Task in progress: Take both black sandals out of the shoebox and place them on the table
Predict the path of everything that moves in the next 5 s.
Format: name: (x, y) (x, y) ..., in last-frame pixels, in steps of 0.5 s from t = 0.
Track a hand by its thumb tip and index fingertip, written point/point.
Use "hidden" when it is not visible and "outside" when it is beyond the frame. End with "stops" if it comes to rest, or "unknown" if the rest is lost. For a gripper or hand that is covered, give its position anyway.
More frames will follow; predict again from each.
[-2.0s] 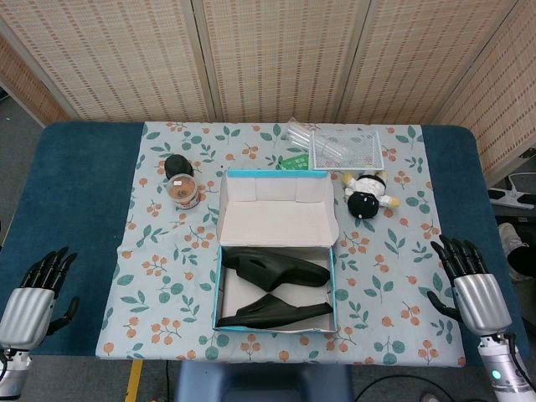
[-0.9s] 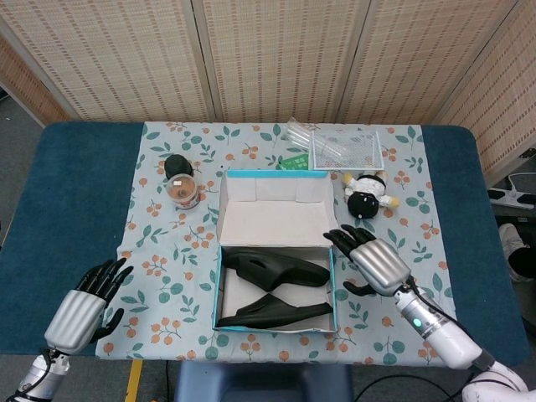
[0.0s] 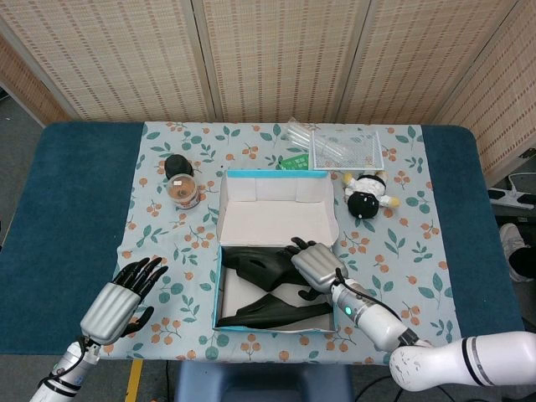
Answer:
black sandal: (276, 269) (276, 270) (276, 271) (276, 276) (276, 277) (276, 263) (298, 244) (370, 258) (427, 301) (408, 270) (402, 256)
left robot hand: (152, 308)/(167, 267) (147, 306)/(162, 265) (146, 306)/(160, 265) (143, 305)/(157, 265) (139, 304)/(153, 264) (138, 302)/(151, 261) (135, 297)/(147, 257) (123, 289)/(131, 248) (119, 283)/(125, 242) (126, 283)/(131, 243) (126, 284)/(133, 243)
right robot hand: (300, 292)/(277, 253) (297, 293)/(276, 255) (296, 295)/(276, 255) (288, 291)/(276, 258) (286, 285)/(275, 257) (290, 267)/(279, 245) (319, 248)/(307, 228) (390, 262)/(378, 242) (441, 301)/(429, 283) (420, 270)/(409, 252) (430, 242)/(419, 202)

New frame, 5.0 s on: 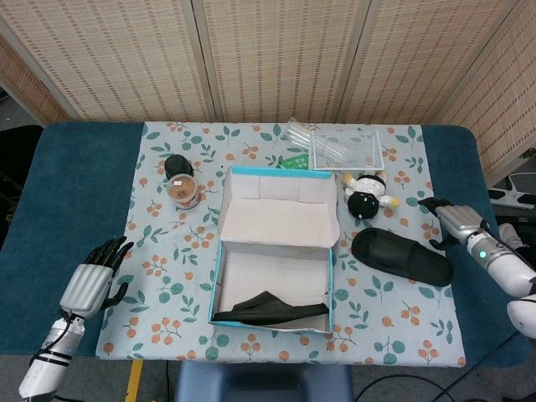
black sandal: (271, 312) (271, 312) (271, 312) (271, 311) (271, 311) (272, 310) (261, 298) (261, 289) (297, 267) (360, 272) (394, 290)
blue and white shoebox: (276, 250) (276, 250) (276, 250) (276, 250) (276, 250) (277, 250) (269, 252) (266, 260) stops
left robot hand: (126, 284)/(133, 243) (121, 289)/(127, 247) (113, 289)/(117, 247) (108, 287)/(111, 245) (107, 287)/(110, 244) (106, 286)/(108, 244) (108, 288)/(111, 245) (116, 293)/(121, 250) (114, 292)/(119, 249) (120, 293)/(126, 251) (125, 296)/(131, 254)
right robot hand: (430, 242)/(419, 202) (380, 276)/(355, 230) (323, 303)/(289, 265) (293, 316)/(258, 284) (287, 317)/(253, 286) (281, 312)/(263, 293) (274, 305)/(252, 281) (276, 296)/(254, 271) (321, 282)/(296, 245) (380, 289)/(360, 251) (404, 302)/(389, 271)

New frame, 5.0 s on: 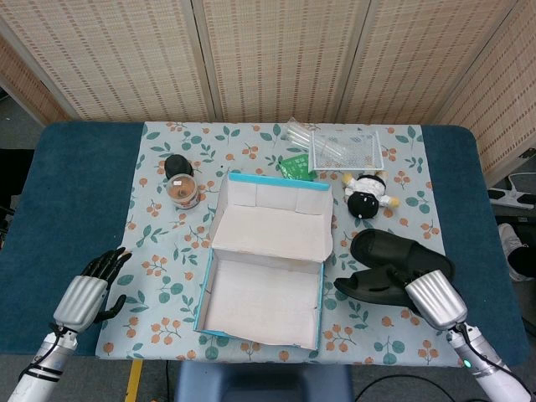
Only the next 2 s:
black sandal: (394, 290) (391, 304) (397, 316) (400, 330) (396, 338)
left robot hand: (125, 296)/(131, 254) (123, 297)/(130, 255) (123, 297)/(130, 255) (118, 297)/(123, 255) (107, 296)/(110, 252)
right robot hand: (404, 302)/(389, 271) (405, 317)/(386, 282) (418, 333)/(393, 288) (431, 332)/(414, 280) (442, 297)/(450, 245)

